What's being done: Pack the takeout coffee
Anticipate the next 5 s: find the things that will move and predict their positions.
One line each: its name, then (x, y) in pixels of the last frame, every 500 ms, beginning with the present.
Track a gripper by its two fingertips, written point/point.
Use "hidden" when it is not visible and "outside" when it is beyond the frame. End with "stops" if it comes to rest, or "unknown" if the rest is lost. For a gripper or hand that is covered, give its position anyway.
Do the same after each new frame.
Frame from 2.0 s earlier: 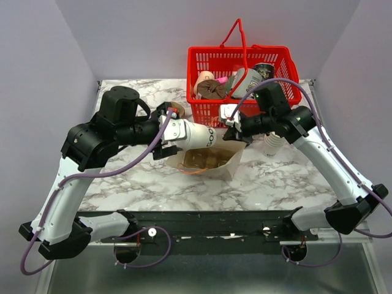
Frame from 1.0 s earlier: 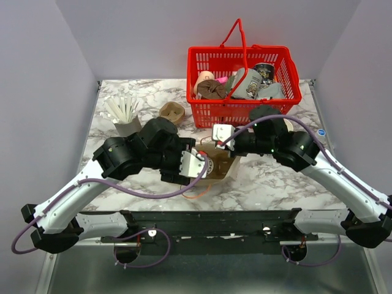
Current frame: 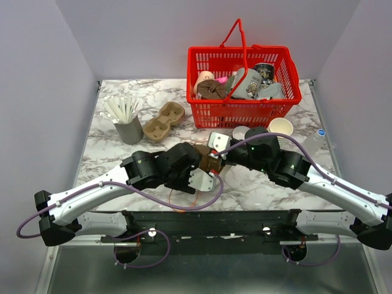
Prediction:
paper bag with orange handles: (200, 168) (194, 167) (189, 167) (187, 165) (189, 164) (193, 162) (196, 159) (200, 157) (203, 156) (205, 157) (206, 158)
robot's left gripper: (185, 156)/(181, 177) (186, 153)/(182, 173) (176, 151)/(173, 170) (174, 150)/(171, 169) (177, 150)/(173, 169) (178, 145)/(175, 163) (186, 143)/(182, 160) (186, 140)/(183, 161) (188, 139)/(186, 160) (191, 138)/(191, 160) (194, 136)/(194, 158)
robot's right gripper: (212, 145)/(212, 145) (209, 146)/(209, 146) (208, 149)/(208, 149) (207, 153)/(207, 153) (206, 156)/(206, 156) (207, 152)/(207, 152) (210, 152)/(210, 152) (213, 148)/(213, 148) (218, 141)/(218, 141) stops

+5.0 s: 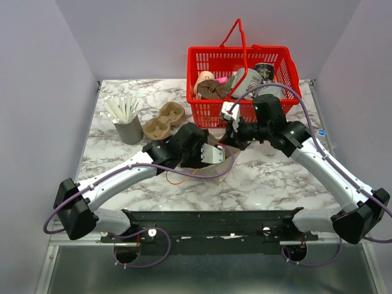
white wrapped straw: (126, 113) (126, 113) (126, 113) (126, 113) hidden (126, 113) (126, 113) (126, 113) (126, 113) (126, 113) (128, 89)
robot's left gripper: (194, 136)/(194, 158) (197, 137)/(198, 159) (201, 135)/(206, 157) (201, 123)/(209, 145) (189, 93)/(203, 113) (113, 76)/(135, 84) (121, 93)/(136, 96) (127, 95)/(138, 97) (130, 99)/(135, 100) (133, 99)/(133, 99) (120, 68)/(120, 68)
robot's right gripper: (220, 141)/(220, 141) (220, 138)/(220, 138) (219, 136)/(219, 136) (218, 140)/(222, 131) (215, 126)/(223, 107) (217, 118)/(226, 97) (220, 119)/(232, 99) (222, 121)/(234, 101) stops

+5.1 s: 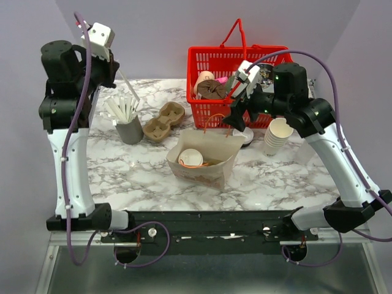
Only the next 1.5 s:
white wrapped straw: (128, 84) (171, 102) (193, 126) (199, 146)
robot's left gripper: (119, 63)/(119, 63) (155, 80)/(155, 80) (184, 107)/(184, 107) (206, 97)/(209, 110)
robot's right gripper: (223, 118)/(236, 99) (232, 89)/(251, 71) (239, 80)/(261, 63) (240, 88)/(262, 72)

